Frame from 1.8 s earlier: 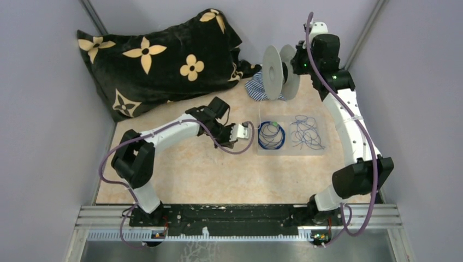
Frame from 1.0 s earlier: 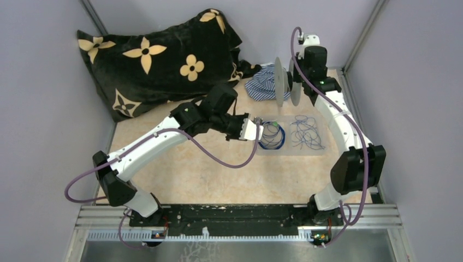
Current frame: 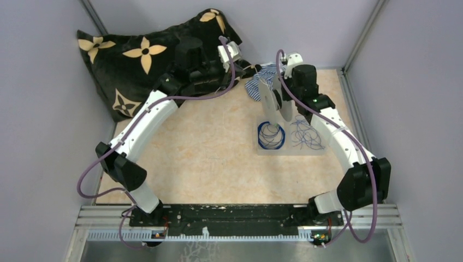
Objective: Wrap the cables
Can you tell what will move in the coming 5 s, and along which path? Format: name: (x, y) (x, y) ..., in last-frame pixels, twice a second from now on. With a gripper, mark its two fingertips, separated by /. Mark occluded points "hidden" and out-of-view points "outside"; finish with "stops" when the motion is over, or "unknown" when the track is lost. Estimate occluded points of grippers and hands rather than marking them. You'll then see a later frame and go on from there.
grey cable spool: (276, 100) (267, 105) (265, 101) (262, 89) (261, 84) (263, 87) (266, 87) (268, 82) (269, 76) stops
thin white cable: (250, 69) (229, 67) (225, 79) (226, 94) (227, 102) (225, 104) (226, 106) (225, 115) (224, 123) (228, 129) (231, 130)
robot's left gripper: (246, 72)/(246, 72) (232, 59)/(232, 59) (221, 79)/(221, 79) (227, 99)/(227, 99) (227, 105)/(229, 110) (221, 99)/(227, 113) (215, 102)/(224, 113) (222, 112)/(230, 119) (233, 116)/(238, 123) (237, 127)/(241, 132) (242, 133)/(245, 137)
robot's right gripper: (283, 87)/(283, 87) (275, 92)/(275, 92) (273, 87)/(273, 87) (273, 73)/(273, 73) (274, 70)/(274, 69) (275, 74)/(275, 73) (278, 73)/(279, 72) (281, 65)/(282, 65) (284, 60)/(284, 60) stops

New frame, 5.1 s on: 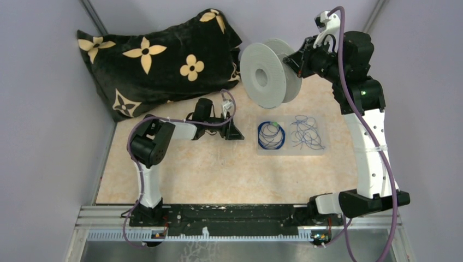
grey cable spool: (271, 73) (273, 71) (286, 58) (294, 62) (295, 66) (295, 85) (291, 93) (284, 96) (276, 99) (269, 101) (263, 101)
thin white cable: (231, 130) (238, 127) (251, 121) (263, 121) (268, 123) (270, 117) (259, 106) (249, 95) (242, 84) (235, 72) (228, 73)
robot's left gripper: (242, 135)/(244, 138) (244, 138)/(244, 138) (238, 148)/(238, 148) (245, 140)/(245, 140) (256, 130)/(256, 130) (262, 123)/(262, 123) (270, 88)/(270, 88) (244, 61)/(244, 61) (235, 62)/(235, 62) (228, 74)/(228, 74) (224, 73)/(224, 73)
robot's right gripper: (285, 58)/(286, 58) (288, 56)/(289, 56) (301, 46)/(301, 46) (305, 53)/(305, 53) (305, 57)/(305, 57) (301, 74)/(302, 74) (300, 80)/(300, 80) (294, 87)/(294, 87) (282, 94)/(283, 94) (278, 89)/(278, 89) (271, 87)/(272, 87)

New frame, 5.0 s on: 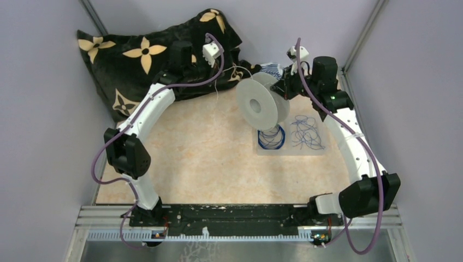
grey cable spool: (263, 101) (262, 96) (265, 84) (266, 81) (268, 79) (268, 79) (265, 83) (258, 80) (256, 83) (256, 83) (260, 78)
thin white cable: (228, 73) (222, 88) (226, 100) (229, 107) (232, 111) (232, 112) (228, 108) (223, 111) (225, 119) (227, 125) (229, 126)
robot's left gripper: (224, 73)/(224, 73) (224, 93)/(224, 93) (228, 105)/(228, 105) (230, 114)/(230, 114) (236, 119)/(236, 119) (235, 118)/(237, 127) (229, 112)/(233, 123) (223, 102)/(228, 113) (227, 105)/(229, 116) (230, 115)/(230, 122) (230, 123)/(230, 123)
robot's right gripper: (271, 87)/(272, 87) (272, 81)/(272, 81) (277, 70)/(277, 70) (277, 67)/(278, 67) (280, 65)/(280, 65) (282, 65)/(283, 65) (279, 68)/(280, 68) (270, 64)/(270, 64) (267, 67)/(267, 67) (268, 66)/(269, 66) (272, 62)/(272, 62)

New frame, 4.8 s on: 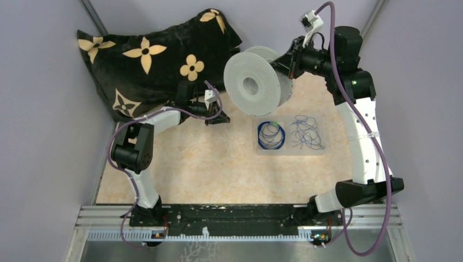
grey cable spool: (258, 81) (262, 74) (266, 72) (269, 80) (273, 89) (276, 100) (273, 108) (270, 108) (270, 101) (269, 95) (267, 92)
thin white cable: (229, 126) (230, 126) (242, 124) (254, 124) (257, 127) (258, 123) (253, 118) (245, 114) (242, 111) stops
robot's left gripper: (230, 120)/(230, 121) (228, 126)/(228, 126) (235, 141)/(235, 141) (252, 131)/(252, 131) (263, 111)/(263, 111) (259, 99)/(259, 99) (248, 87)/(248, 87) (241, 89)/(241, 89) (235, 102)/(238, 109) (227, 104)/(232, 116) (231, 108)/(234, 121)
robot's right gripper: (270, 64)/(270, 64) (275, 58)/(276, 58) (277, 58)/(277, 58) (278, 68)/(278, 68) (282, 74)/(282, 74) (282, 89)/(282, 89) (279, 92)/(280, 92) (275, 96)/(275, 96) (276, 84)/(276, 84) (277, 80)/(277, 79) (275, 79)/(276, 78)

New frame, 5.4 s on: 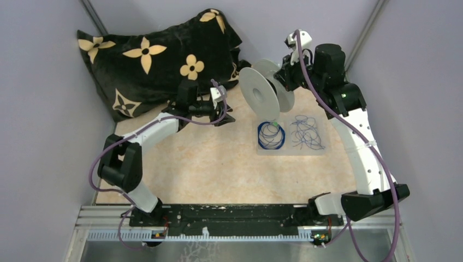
grey cable spool: (266, 90) (264, 86) (262, 83) (259, 79) (262, 83) (265, 86) (266, 87) (266, 90) (268, 95) (269, 99) (269, 101)
thin white cable: (240, 109) (239, 110) (238, 110) (237, 111) (246, 116) (256, 114) (261, 111) (262, 108) (263, 107) (264, 105) (263, 103)
robot's left gripper: (232, 110)/(235, 119) (227, 110)/(230, 118) (229, 117)/(229, 117) (230, 120)/(230, 120) (241, 133)/(241, 133) (256, 125)/(256, 125) (259, 112)/(259, 112) (265, 111)/(265, 111) (266, 101)/(266, 101) (263, 95)/(264, 96) (261, 90)/(261, 91)
robot's right gripper: (275, 75)/(275, 74) (274, 74)/(275, 74) (273, 75)/(273, 75) (270, 64)/(271, 64) (272, 65)/(272, 65) (276, 72)/(276, 72) (275, 71)/(276, 71) (275, 76)/(275, 76) (274, 81)/(275, 81) (276, 82)/(276, 82) (275, 85)/(276, 85)

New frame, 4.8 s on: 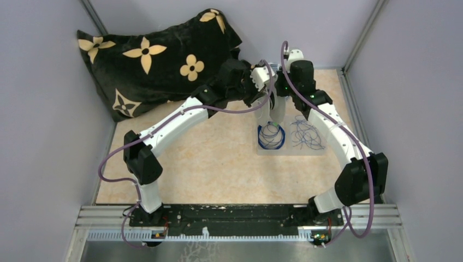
grey cable spool: (270, 101) (268, 102) (267, 106) (266, 107) (266, 115) (267, 120) (266, 121) (266, 119) (266, 111) (269, 93) (271, 81)
thin white cable: (264, 103) (261, 101) (256, 98) (248, 99) (241, 110) (239, 117) (236, 118) (235, 116) (233, 112) (232, 104) (239, 95)
robot's left gripper: (262, 92)/(263, 93) (258, 86)/(258, 87) (251, 83)/(253, 86) (244, 82)/(248, 87) (238, 91)/(242, 103) (230, 95)/(231, 109) (233, 103)/(233, 114) (237, 115)/(237, 115) (219, 103)/(219, 103) (207, 112)/(207, 112) (215, 123)/(215, 123)
robot's right gripper: (276, 84)/(276, 84) (274, 86)/(274, 86) (274, 89)/(274, 89) (272, 91)/(272, 91) (269, 97)/(269, 97) (268, 103)/(268, 102) (266, 105)/(266, 105) (266, 106)/(267, 105) (275, 90)/(275, 90) (279, 71)/(279, 71) (283, 64)/(283, 64)

